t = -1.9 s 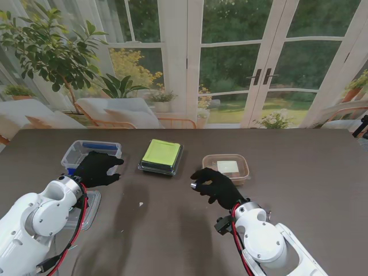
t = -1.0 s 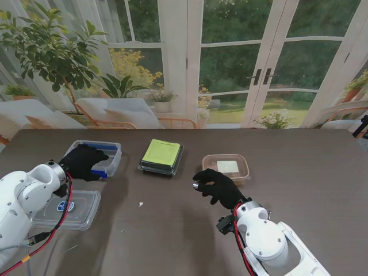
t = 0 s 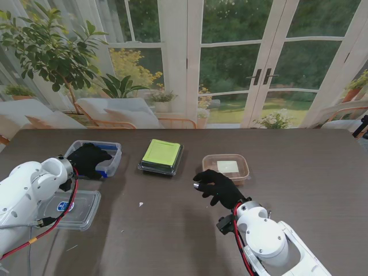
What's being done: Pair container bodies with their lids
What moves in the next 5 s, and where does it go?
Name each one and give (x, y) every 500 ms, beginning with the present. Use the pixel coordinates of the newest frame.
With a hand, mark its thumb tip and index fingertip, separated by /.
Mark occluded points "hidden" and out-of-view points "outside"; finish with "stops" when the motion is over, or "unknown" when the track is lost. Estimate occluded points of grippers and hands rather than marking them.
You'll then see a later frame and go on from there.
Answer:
clear container body with blue latches: (92, 159) (92, 159) (92, 159) (92, 159) (95, 160) (96, 167) (101, 172) (107, 175) (113, 178) (120, 183) (130, 187)
left hand: (102, 177)/(112, 158) (103, 178)/(110, 162) (103, 177)/(109, 164) (102, 175)/(109, 164) (104, 174)/(110, 164) (106, 182)/(112, 172) (111, 187)/(117, 177) (118, 190)/(125, 180) (124, 193)/(131, 184) (128, 199)/(136, 190) (137, 204)/(146, 195)

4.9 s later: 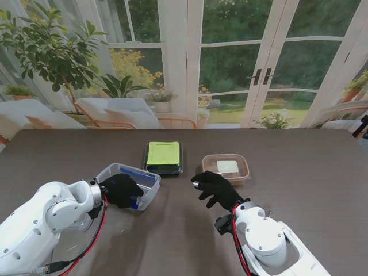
clear container body with blue latches: (128, 186) (138, 190) (144, 191) (147, 191) stops
left hand: (134, 203)/(143, 194) (149, 208)/(157, 199) (157, 209)/(164, 200) (161, 212)/(167, 201) (162, 210)/(165, 196) (159, 200)/(161, 183) (155, 193)/(154, 176) (138, 188)/(136, 175) (125, 186)/(121, 176) (126, 187)/(121, 179) (129, 190)/(123, 182)
right hand: (194, 183)/(191, 180) (194, 182)/(191, 179) (194, 182)/(192, 179) (194, 182)/(192, 179) (194, 182)/(192, 179) (195, 180)/(193, 177) (199, 176)/(196, 172) (194, 184)/(191, 180) (182, 192)/(181, 188) (173, 196)/(173, 192) (167, 197)/(168, 194)

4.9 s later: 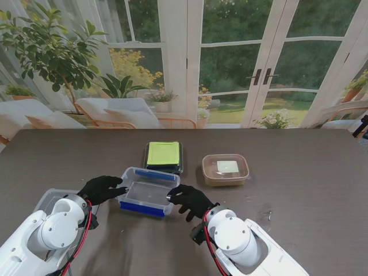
clear lid with blue sticker: (65, 209) (65, 209) (65, 209) (65, 209) (65, 211) (66, 213) (66, 215) (69, 221) (74, 227) (81, 233) (86, 243)
left hand: (128, 189)/(122, 181) (130, 195)/(125, 187) (128, 196)/(124, 187) (125, 195)/(121, 186) (120, 203)/(115, 194) (113, 218)/(107, 207) (106, 232)/(99, 221) (105, 245)/(99, 233) (113, 251)/(106, 239) (122, 253)/(115, 241) (130, 252)/(124, 240)
right hand: (167, 197)/(168, 194) (166, 197)/(168, 194) (166, 196)/(168, 193) (167, 194)/(168, 191) (170, 192)/(172, 189) (177, 189)/(177, 186) (183, 187)/(182, 183) (185, 184)/(184, 181) stops

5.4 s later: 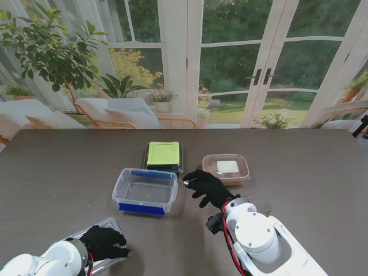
clear lid with blue sticker: (89, 248) (90, 254) (90, 254) (90, 254) (93, 253) (102, 251) (112, 250) (112, 250) stops
left hand: (131, 252)/(125, 243) (131, 244)/(126, 235) (118, 237)/(111, 229) (116, 236)/(108, 228) (125, 231)/(119, 223) (137, 231)/(132, 223) (149, 230)/(144, 222) (151, 231)/(146, 224) (153, 233)/(149, 225) stops
right hand: (185, 182)/(183, 179) (184, 182)/(182, 179) (182, 189)/(179, 185) (181, 193)/(178, 189) stops

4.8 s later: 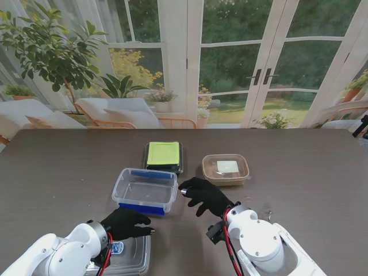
clear lid with blue sticker: (114, 251) (114, 251) (115, 250) (121, 247) (131, 244) (135, 241) stops
left hand: (154, 231)/(150, 222) (155, 238)/(149, 232) (161, 235)/(156, 229) (167, 230)/(163, 224) (174, 226)/(171, 220) (167, 216)/(165, 209) (155, 212)/(152, 205) (134, 223)/(127, 218) (109, 236)/(100, 234) (97, 251)/(90, 247) (99, 253)/(92, 248)
right hand: (182, 191)/(179, 187) (182, 191)/(179, 189) (182, 191)/(179, 189) (183, 191)/(179, 189) (183, 191)/(179, 189) (183, 192)/(179, 189) (182, 194)/(179, 191) (180, 203)/(176, 200) (177, 215)/(174, 213) (175, 225)/(170, 223) (174, 231)/(168, 227)

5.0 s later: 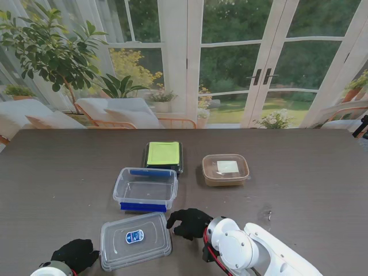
clear lid with blue sticker: (136, 240) (136, 240) (136, 239) (137, 239) (140, 241) (142, 242) (144, 240) (144, 234) (144, 227) (144, 219) (144, 214)
left hand: (99, 253)/(92, 248) (102, 249)/(97, 242) (108, 245)/(102, 237) (112, 243)/(105, 235) (115, 243)/(107, 236) (118, 242)/(110, 236) (119, 240)/(111, 233) (119, 234)/(111, 227) (119, 225)/(111, 219) (119, 215)/(112, 209) (120, 209)/(112, 204)
right hand: (174, 231)/(168, 227) (174, 235)/(170, 229) (173, 234)/(170, 228) (173, 234)/(170, 228) (175, 237)/(174, 231) (177, 239)/(177, 233) (177, 239)/(179, 232) (176, 234)/(180, 228) (174, 227)/(180, 221) (173, 219)/(179, 212) (172, 214)/(178, 208)

